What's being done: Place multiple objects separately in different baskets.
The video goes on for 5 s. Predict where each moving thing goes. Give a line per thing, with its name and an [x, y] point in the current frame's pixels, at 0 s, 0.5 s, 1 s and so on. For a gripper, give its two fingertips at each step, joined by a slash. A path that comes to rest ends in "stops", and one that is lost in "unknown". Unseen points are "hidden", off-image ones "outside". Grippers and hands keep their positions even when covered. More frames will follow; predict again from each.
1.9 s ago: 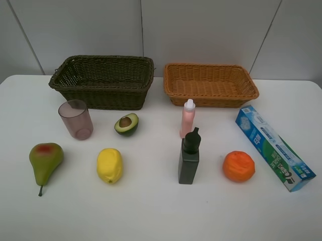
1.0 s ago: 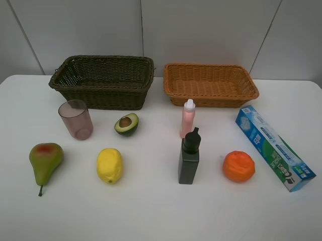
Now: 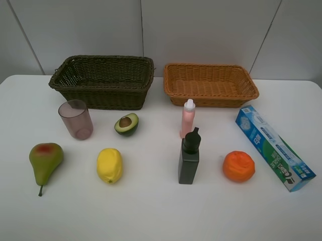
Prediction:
blue-green toothpaste box: [275, 148] [275, 148] [275, 148] [275, 148] [275, 148] [275, 148] [275, 148] [277, 147] [278, 146] [286, 126] [274, 88]
robot gripper: outside outside outside [257, 137]/[270, 137] [248, 144]/[262, 141] [248, 150]/[269, 144] [251, 152]/[272, 144] [255, 150]/[272, 143] [259, 148]/[272, 141] [269, 128]/[282, 123] [255, 95]/[269, 88]

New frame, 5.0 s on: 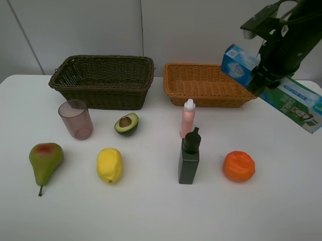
blue-green toothpaste box: [274, 88] [211, 68] [151, 49] [127, 51] [107, 50] [101, 51] [101, 55] [98, 70] [97, 75] stops
robot gripper: [255, 95]/[269, 88] [194, 80]/[206, 72] [136, 66]/[146, 59] [119, 73]/[126, 64] [104, 79]/[109, 69] [100, 81]/[103, 71] [99, 84]/[103, 73] [97, 84]/[93, 72] [95, 82]/[88, 69] [94, 63]/[89, 50] [109, 42]/[116, 43]

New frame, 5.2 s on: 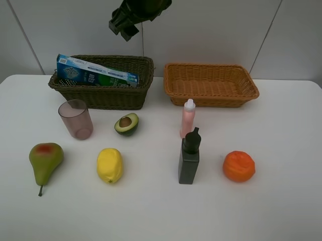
robot gripper: [115, 34]/[126, 41] [180, 61]/[188, 55] [229, 103]/[243, 96] [231, 140]/[246, 134] [224, 151]/[257, 142] [222, 161]/[258, 154] [221, 164]/[258, 160] [221, 170]/[259, 165] [222, 172]/[258, 168] [220, 168]/[252, 167] [221, 168]/[252, 166]

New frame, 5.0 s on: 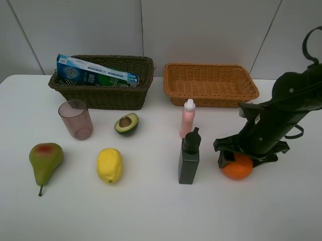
orange fruit: [237, 165] [236, 160] [237, 133] [239, 100] [242, 68] [232, 73] [227, 78] [217, 86] stops
robot gripper: [221, 168]/[253, 167] [220, 163]/[251, 162] [222, 136]/[252, 135] [226, 103]/[253, 102] [229, 71]/[255, 70] [220, 75]/[243, 75] [219, 77]/[244, 77] [218, 76]/[251, 76] [215, 72]/[252, 75] [212, 73]/[248, 74] [192, 97]/[232, 98]

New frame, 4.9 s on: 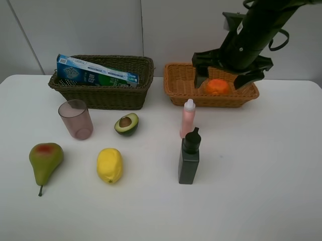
black pump bottle: [189, 158] [189, 158] [189, 158] [190, 158] [191, 159] [191, 159] [191, 155] [189, 145] [172, 106] [151, 72] [144, 65]
robot gripper: [197, 88]/[236, 89] [178, 126]/[222, 125] [175, 146]/[219, 147] [175, 157]/[214, 158] [180, 155]/[207, 156] [183, 154]/[202, 155] [182, 150]/[202, 150] [180, 140]/[200, 140] [163, 99]/[185, 98] [142, 63]/[162, 62] [136, 56]/[153, 56]

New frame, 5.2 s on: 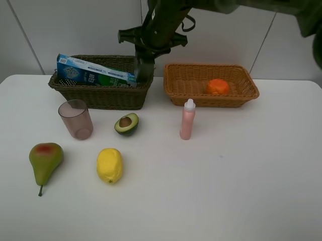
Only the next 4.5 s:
black pump bottle: [144, 67] [143, 70] [143, 72] stops
robot gripper: [137, 58]/[152, 59] [137, 62]/[152, 62] [137, 65]/[152, 65] [132, 63]/[156, 66] [128, 60]/[162, 62] [135, 40]/[173, 41] [154, 43]/[196, 43] [165, 80]/[207, 80] [166, 108]/[206, 109] [166, 120]/[204, 120]

